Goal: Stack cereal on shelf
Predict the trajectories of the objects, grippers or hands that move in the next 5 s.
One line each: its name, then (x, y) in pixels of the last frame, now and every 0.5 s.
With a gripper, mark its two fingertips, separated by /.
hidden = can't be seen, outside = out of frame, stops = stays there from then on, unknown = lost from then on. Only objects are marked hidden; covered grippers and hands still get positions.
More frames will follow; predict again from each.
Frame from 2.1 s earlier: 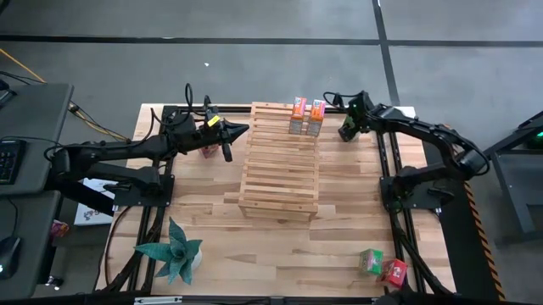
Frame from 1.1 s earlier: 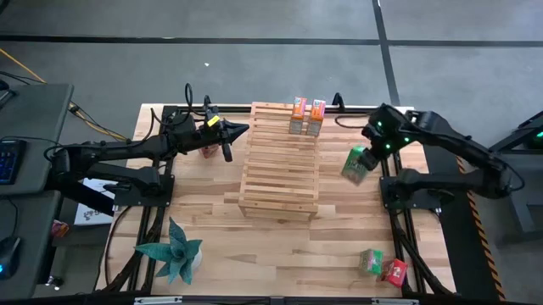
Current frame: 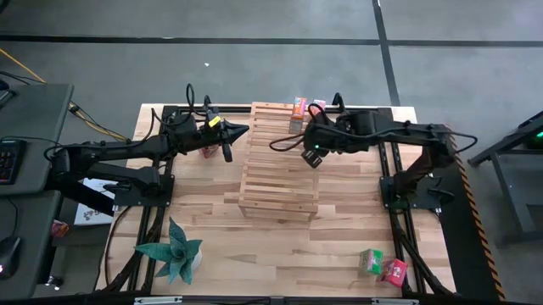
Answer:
robot's right gripper: (315, 142)/(320, 137) (311, 144)/(318, 138) (308, 145)/(320, 136) (311, 148)/(322, 138) (320, 146)/(330, 134) (345, 151)/(345, 151) (323, 150)/(323, 150) (319, 155)/(319, 155) (317, 161)/(317, 161) (312, 167)/(312, 167) (318, 158)/(318, 158)

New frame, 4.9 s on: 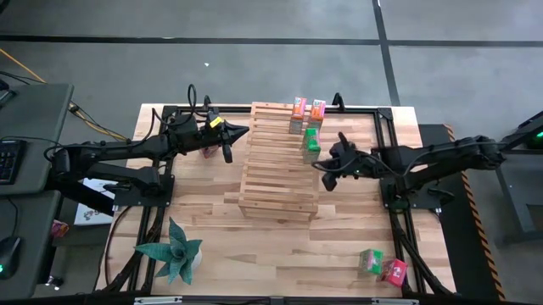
robot's left gripper: (249, 129)/(249, 129) (249, 129)/(249, 129) (249, 134)/(249, 134) (245, 138)/(246, 139) (245, 136)/(245, 136) (238, 122)/(240, 126) (205, 119)/(216, 128) (201, 126)/(212, 134) (202, 129)/(212, 137) (201, 124)/(211, 133) (199, 131)/(209, 139)
robot's right gripper: (319, 163)/(319, 163) (316, 158)/(316, 158) (317, 159)/(317, 159) (345, 145)/(345, 145) (344, 147)/(349, 142) (338, 151)/(348, 143) stops

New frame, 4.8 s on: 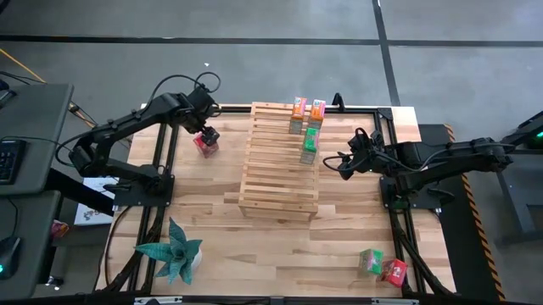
red cereal box: (206, 146) (206, 144) (206, 143) (207, 143) (218, 147) (244, 157) (271, 167) (291, 175) (303, 182) (306, 179) (307, 177)
robot's left gripper: (199, 127)/(209, 135) (198, 134)/(209, 143) (197, 140)/(207, 148) (199, 140)/(209, 148) (200, 140)/(206, 145) (206, 125)/(212, 131) (253, 153)/(255, 162) (295, 175)/(293, 186) (300, 176)/(297, 186) (299, 171)/(297, 181) (300, 168)/(297, 182)

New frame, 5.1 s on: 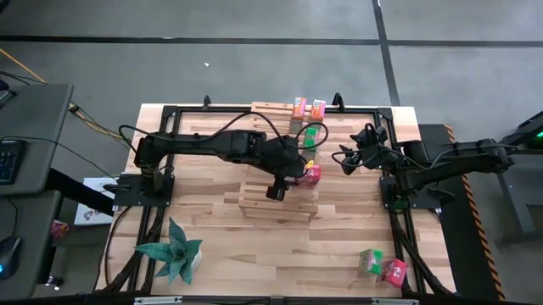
robot's left gripper: (300, 168)/(297, 183) (288, 158)/(285, 174) (268, 175)/(267, 177) (286, 192)/(286, 192) (296, 184)/(296, 184) (295, 177)/(295, 177) (290, 180)/(290, 180) (291, 172)/(291, 172) (294, 168)/(294, 168) (278, 175)/(278, 175) (290, 176)/(290, 176)
robot's right gripper: (339, 145)/(349, 137) (338, 147)/(348, 138) (333, 158)/(339, 151) (320, 165)/(320, 165) (315, 168)/(315, 168) (312, 175)/(312, 175) (313, 181)/(313, 181) stops

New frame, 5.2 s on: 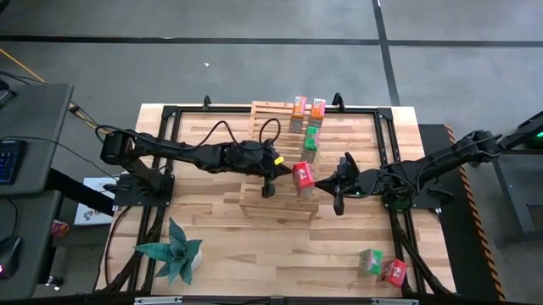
robot's left gripper: (291, 172)/(291, 172) (293, 169)/(293, 169) (285, 180)/(285, 180) (294, 177)/(294, 177) (295, 172)/(295, 172) (271, 155)/(271, 155) (257, 150)/(257, 150) stops
robot's right gripper: (314, 184)/(314, 184) (314, 185)/(314, 185) (314, 185)/(314, 185) (314, 187)/(314, 187) (313, 186)/(313, 186) (322, 178)/(322, 178) (338, 178)/(341, 168) (367, 207)/(381, 199) (373, 251)/(391, 247) (368, 256)/(386, 254) (365, 260)/(383, 258)

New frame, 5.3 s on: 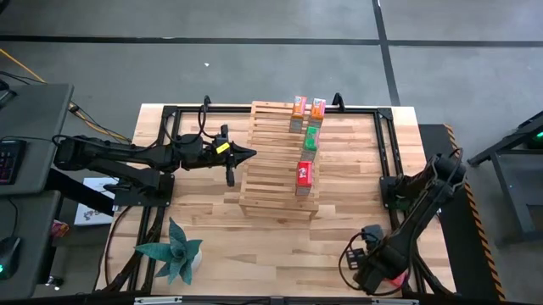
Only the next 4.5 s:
green cereal box: hidden hidden (322, 240) (293, 162) (284, 125) hidden hidden hidden (283, 140) (283, 140)
robot's right gripper: (366, 259)/(383, 257) (368, 260)/(377, 258) (319, 260)/(321, 253) (299, 160)/(303, 152) (289, 131)/(292, 123) (286, 138)/(288, 131) (287, 145)/(288, 138) (288, 140)/(290, 133) (287, 141)/(291, 132) (282, 141)/(287, 126)

